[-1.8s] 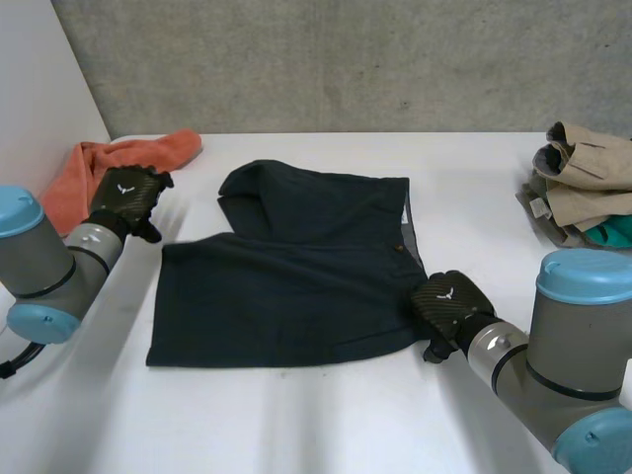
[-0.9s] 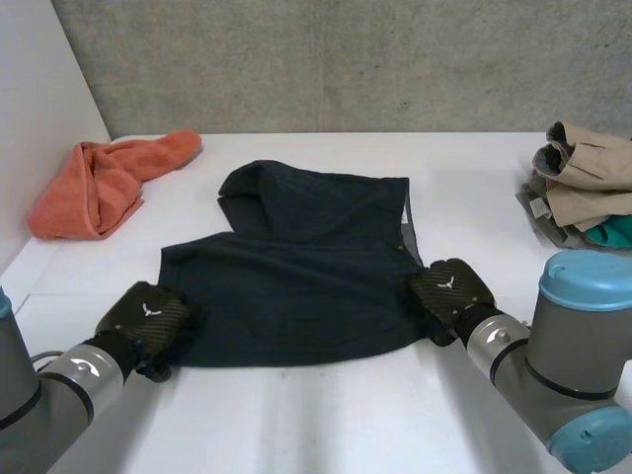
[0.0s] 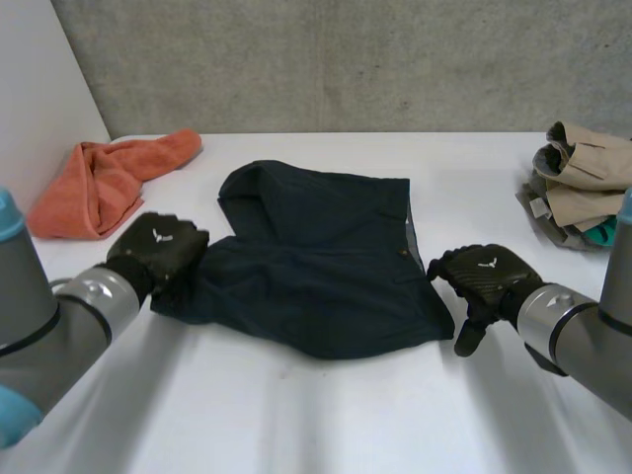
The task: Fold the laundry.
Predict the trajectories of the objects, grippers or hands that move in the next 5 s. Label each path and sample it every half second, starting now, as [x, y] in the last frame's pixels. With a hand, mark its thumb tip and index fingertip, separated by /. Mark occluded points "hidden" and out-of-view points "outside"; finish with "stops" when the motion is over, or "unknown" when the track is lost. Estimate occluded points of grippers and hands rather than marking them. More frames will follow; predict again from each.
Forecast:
dark navy shorts: [306, 265] [301, 253] [311, 256] [321, 262] [332, 269] [335, 233] [335, 229] [327, 274] [321, 310] stops
left robot hand: [180, 292]/[205, 247] [172, 251]/[190, 215] [177, 289]/[201, 246] [186, 306]/[211, 260] [203, 255]/[222, 219] [213, 270]/[233, 225] [226, 272]/[248, 225] [247, 254]/[268, 214] [265, 239]/[285, 206] [250, 241]/[268, 207] [230, 244]/[246, 209]
right robot hand: [462, 352]/[431, 276] [425, 328]/[404, 282] [442, 319]/[415, 270] [456, 304]/[425, 257] [456, 271]/[430, 237] [451, 260]/[424, 220] [452, 276]/[423, 232] [464, 333]/[432, 288] [474, 378]/[439, 332] stops

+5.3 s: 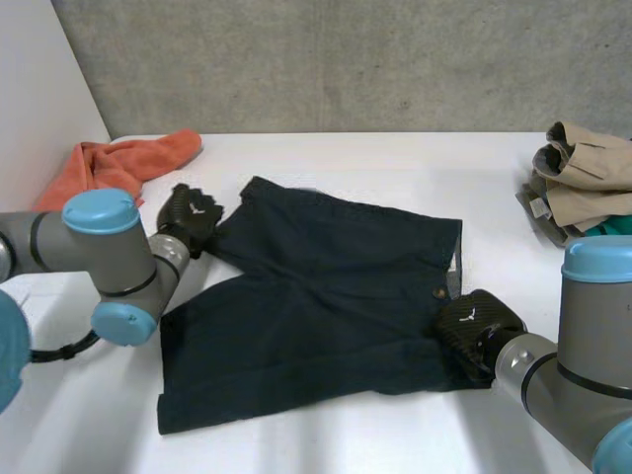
dark navy shorts: [317, 305] [311, 306] [311, 305] [322, 288] [332, 273] [339, 259] [358, 258] [384, 265] [365, 266] [349, 266] [351, 270]
left robot hand: [204, 249]/[221, 213] [183, 257]/[205, 199] [184, 437]/[213, 357] [202, 320]/[227, 259] [220, 248]/[242, 190] [237, 247]/[258, 166] [237, 250]/[258, 158] [227, 254]/[249, 162] [228, 218]/[246, 122] [284, 242]/[304, 155] [313, 249]/[338, 182]
right robot hand: [474, 378]/[436, 332] [473, 376]/[434, 328] [468, 361]/[434, 306] [469, 312]/[440, 269] [467, 289]/[443, 246] [463, 305]/[442, 243] [470, 290]/[449, 230] [486, 254]/[462, 210] [392, 272]/[349, 209] [371, 283]/[336, 209] [413, 259]/[390, 185]

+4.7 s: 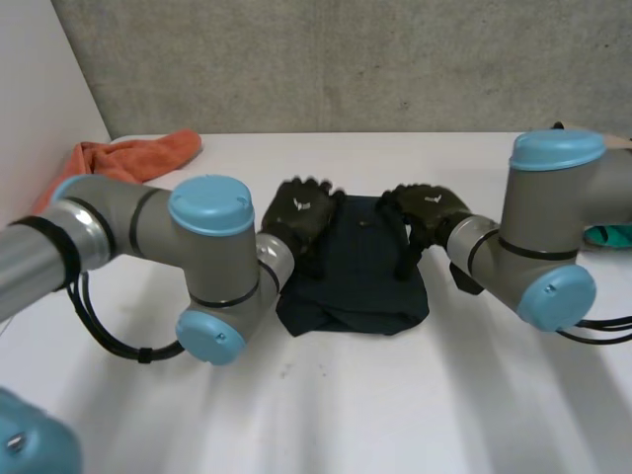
dark navy shorts: [351, 268] [351, 272] [351, 272] [348, 263] [400, 164] [607, 54] [609, 96] [611, 138] [612, 163] stops
left robot hand: [318, 274]/[342, 196] [310, 233]/[336, 173] [321, 286]/[400, 186] [319, 284]/[395, 184] [297, 260]/[373, 160] [293, 255]/[367, 151] [293, 256]/[367, 153] [293, 258]/[367, 155] [252, 252]/[315, 156] [147, 234]/[183, 157] [90, 227]/[103, 172]
right robot hand: [401, 276]/[379, 205] [422, 248]/[397, 171] [371, 336]/[340, 263] [367, 298]/[341, 244] [434, 166]/[406, 111] outside outside outside outside outside [434, 322]/[396, 238]

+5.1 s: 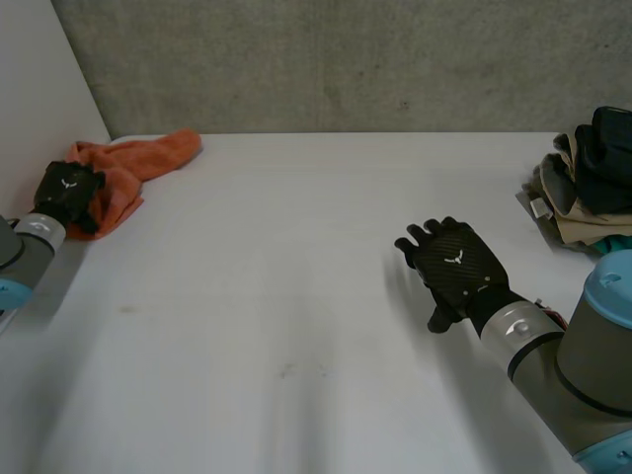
orange towel: [105, 184] [194, 192] [373, 330] [373, 330] [374, 332] [343, 278] [313, 224] [243, 184] [198, 165] [185, 192] [174, 210]
left robot hand: [93, 229]/[103, 180] [213, 179]/[229, 148] [305, 264]/[355, 163] [244, 272]/[290, 209] [291, 258]/[320, 218] [240, 179]/[264, 146] [189, 100]/[208, 73] [146, 66]/[164, 39] [101, 60]/[128, 31] [66, 49]/[98, 17] [52, 41]/[82, 11]
right robot hand: [436, 328]/[399, 243] [464, 311]/[434, 226] [479, 289]/[453, 202] [486, 401]/[440, 312] [484, 417]/[439, 327] [487, 328]/[450, 253] [489, 239]/[461, 179] [488, 212]/[460, 142] [392, 240]/[363, 156] [339, 228]/[323, 175] [345, 243]/[335, 211]

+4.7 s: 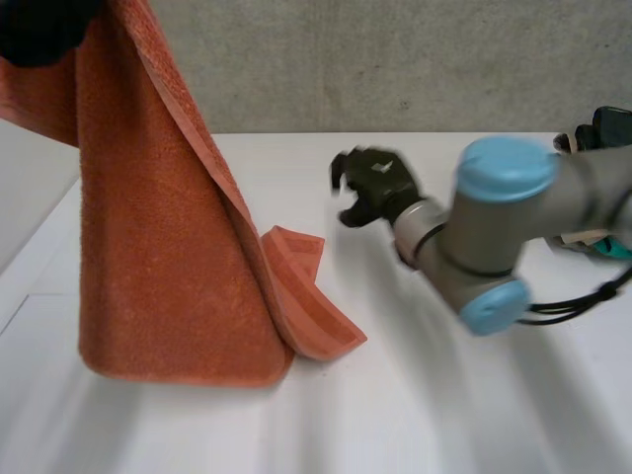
orange towel: [173, 215] [174, 206] [176, 198] [230, 166] [284, 134] [316, 191] [316, 293] [318, 289] [316, 285] [318, 291] [324, 304]
left robot hand: [57, 49]/[89, 16] [48, 35]/[78, 8] [39, 20]/[67, 0] [80, 66]/[102, 35] [120, 112]/[137, 70] [154, 234]/[174, 191] [119, 365]/[155, 316] [120, 348]/[142, 290] [79, 332]/[103, 281] [94, 335]/[118, 289] [145, 369]/[164, 329]
right robot hand: [345, 219]/[336, 186] [345, 258]/[335, 227] [345, 297]/[334, 269] [399, 234]/[385, 198] [453, 171]/[436, 127] [481, 227]/[457, 186] [528, 357]/[492, 314] [511, 322]/[489, 278] [528, 297]/[504, 253] [544, 282]/[518, 237] [552, 278]/[528, 236]

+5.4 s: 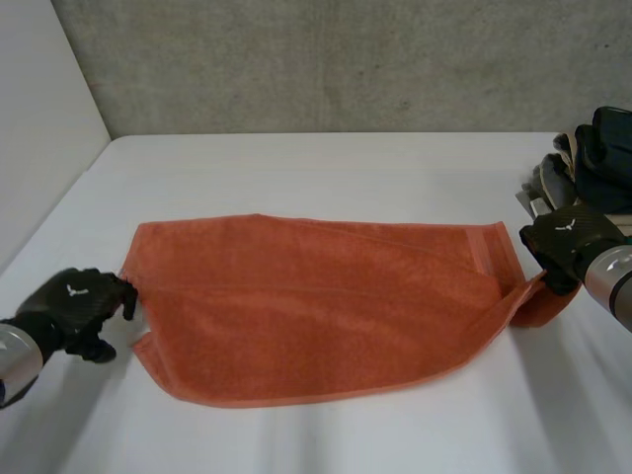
orange towel: [324, 304] [332, 305] [331, 306] [320, 293] [331, 237] [308, 214] [296, 252] [311, 273] [316, 254] [316, 254] [310, 250]
left robot hand: [110, 355]/[129, 313] [157, 366]/[185, 317] [166, 363]/[194, 323] [124, 328]/[150, 284] [122, 202]/[141, 165] [118, 208]/[132, 171] [107, 292]/[126, 252] [106, 287]/[132, 242] [144, 229]/[165, 173] [133, 273]/[163, 204] [125, 199]/[132, 139]
right robot hand: [550, 285]/[524, 240] [549, 292]/[523, 245] [547, 295]/[521, 248] [548, 294]/[521, 247] [518, 175]/[496, 129] [501, 187]/[481, 141] [511, 282]/[484, 240] [533, 278]/[505, 235] [498, 231]/[477, 172] [512, 258]/[493, 181] [507, 301]/[486, 225]

